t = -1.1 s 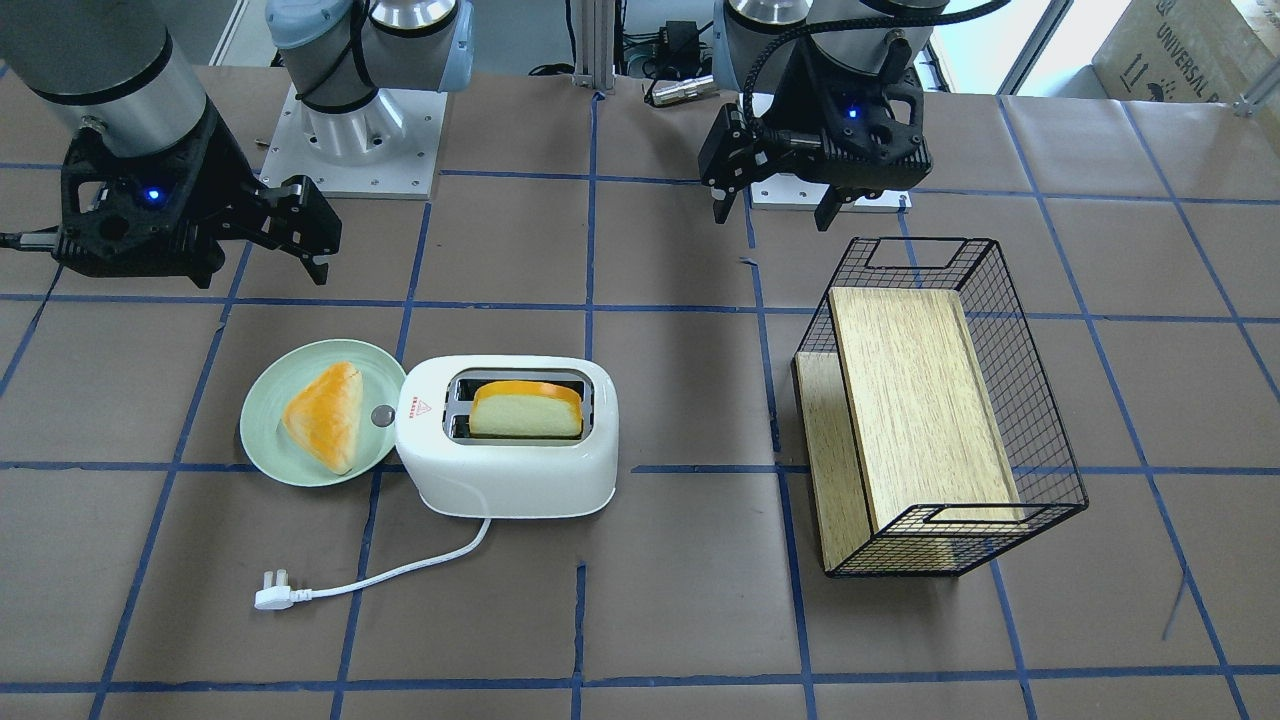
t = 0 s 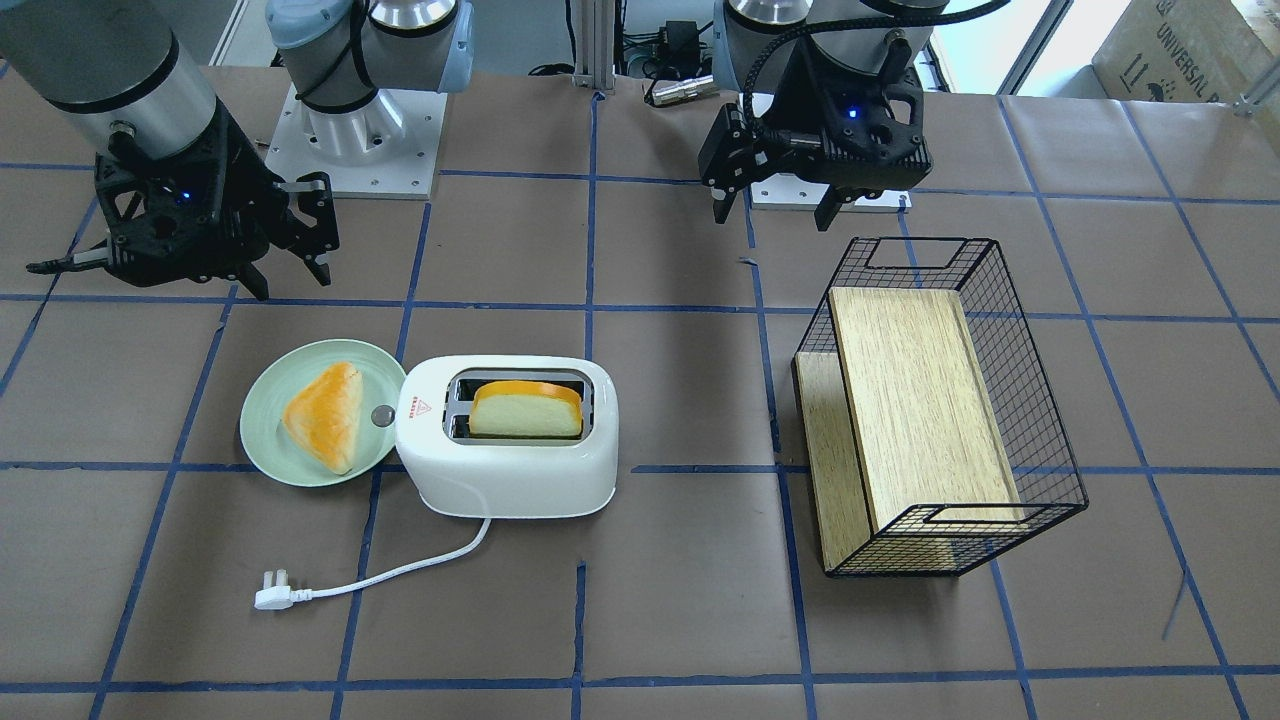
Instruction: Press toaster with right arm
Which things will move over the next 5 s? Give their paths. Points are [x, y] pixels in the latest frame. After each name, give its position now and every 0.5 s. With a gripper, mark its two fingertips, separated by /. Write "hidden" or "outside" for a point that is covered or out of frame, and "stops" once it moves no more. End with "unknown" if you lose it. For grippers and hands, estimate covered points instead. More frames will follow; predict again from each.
grey toaster lever: [382, 416] [382, 416] [382, 416] [382, 416] [382, 416] [382, 416] [384, 429] [385, 435] [385, 440] [386, 445] [384, 431]
left gripper: [326, 282]/[264, 298] [306, 321]/[264, 333] [286, 360]/[264, 368] [292, 392]/[281, 398] [323, 414]/[313, 418] [354, 418]/[344, 422] [370, 425]/[360, 429] [374, 430]/[364, 434] [376, 435]/[366, 439] [378, 439]/[368, 443] [365, 427]/[355, 431]

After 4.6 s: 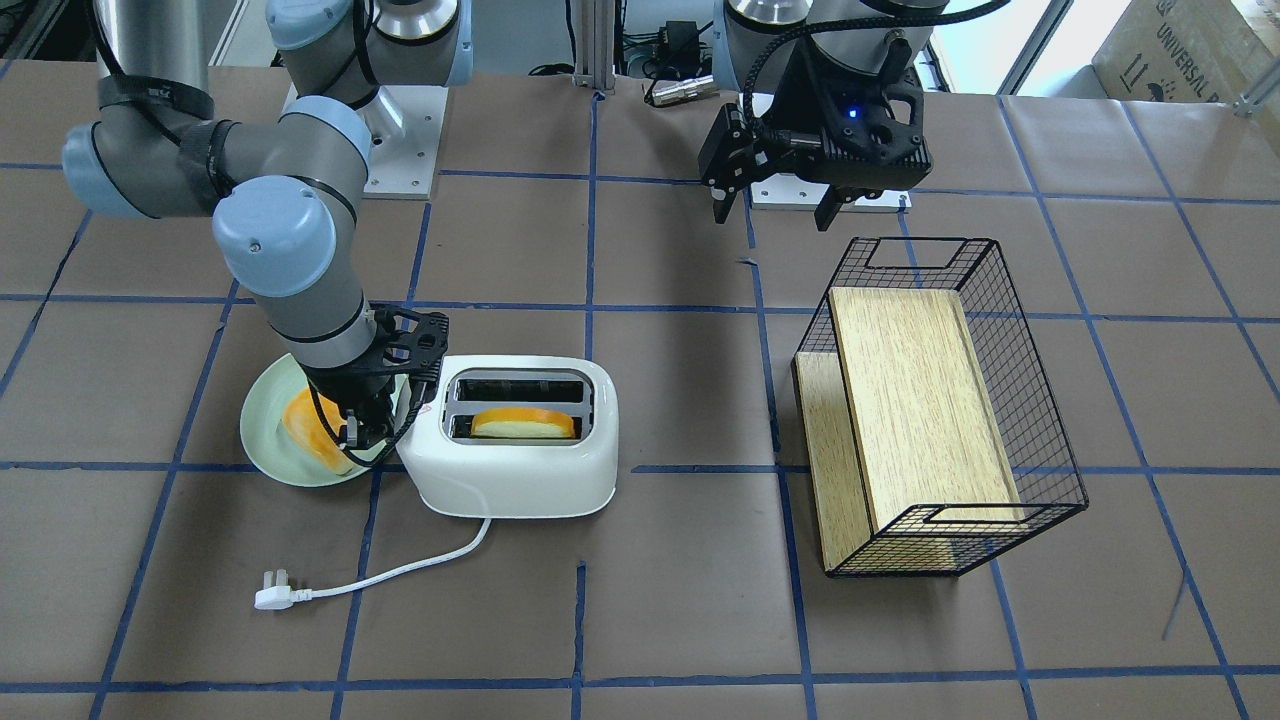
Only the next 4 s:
grey toaster lever: [386, 446] [384, 428] [382, 416] stops
left gripper: [378, 440]/[368, 444] [362, 424]/[352, 428] [353, 406]/[342, 410] [354, 380]/[341, 384] [356, 355]/[335, 360] [352, 332]/[291, 340] [348, 308]/[247, 319] [347, 293]/[219, 307] [350, 296]/[224, 310]

